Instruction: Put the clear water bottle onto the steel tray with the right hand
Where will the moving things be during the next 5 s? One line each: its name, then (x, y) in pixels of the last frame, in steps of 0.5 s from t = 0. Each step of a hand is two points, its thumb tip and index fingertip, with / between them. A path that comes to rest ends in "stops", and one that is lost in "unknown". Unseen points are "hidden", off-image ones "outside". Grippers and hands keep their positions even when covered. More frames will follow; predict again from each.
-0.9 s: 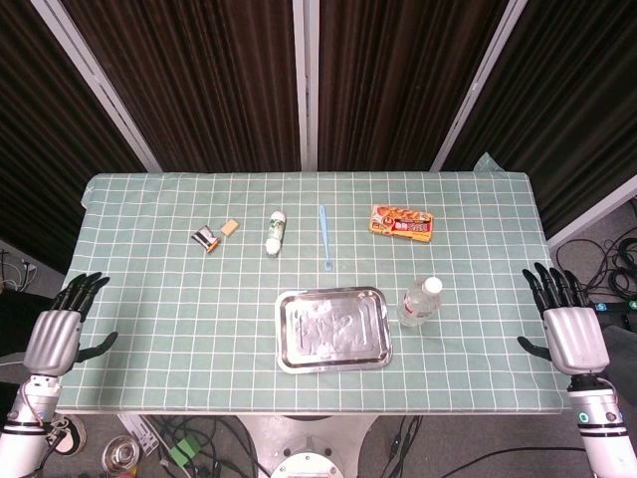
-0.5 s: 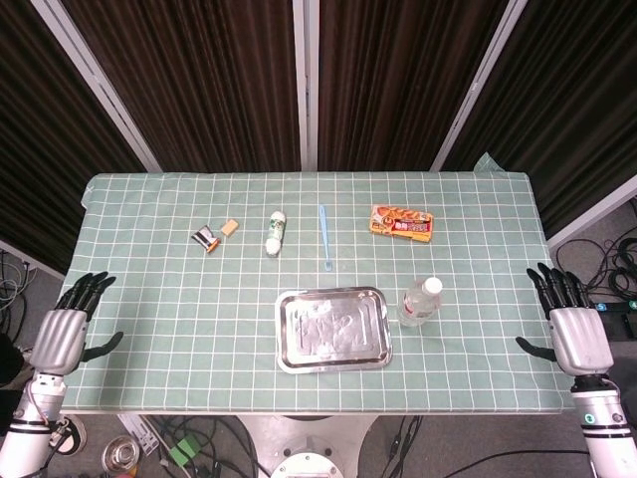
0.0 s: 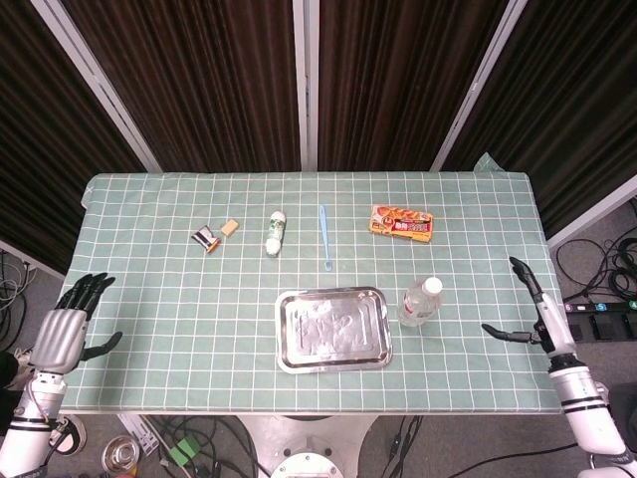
clear water bottle: (419, 303) (419, 303) (415, 300) (413, 287) (413, 275) (424, 277) (400, 281) (426, 267) (439, 267) (363, 300) (342, 317)
left robot hand: (121, 333)/(114, 278) (119, 332)/(112, 277) (118, 332)/(110, 277) (117, 332)/(109, 277) (119, 331)/(111, 275) (120, 332)/(112, 276) (118, 332)/(110, 277) (121, 334)/(113, 279) (124, 333)/(117, 278) (110, 335)/(100, 279) (105, 336)/(93, 281)
right robot hand: (482, 325)/(513, 267) (418, 327)/(433, 270) (399, 319)/(400, 275) (392, 298)/(398, 261) (389, 287)/(396, 252) (400, 287)/(407, 259) (376, 291)/(382, 265) (400, 280)/(407, 251) (413, 279)/(420, 252) (339, 308)/(343, 279) (320, 328)/(323, 296)

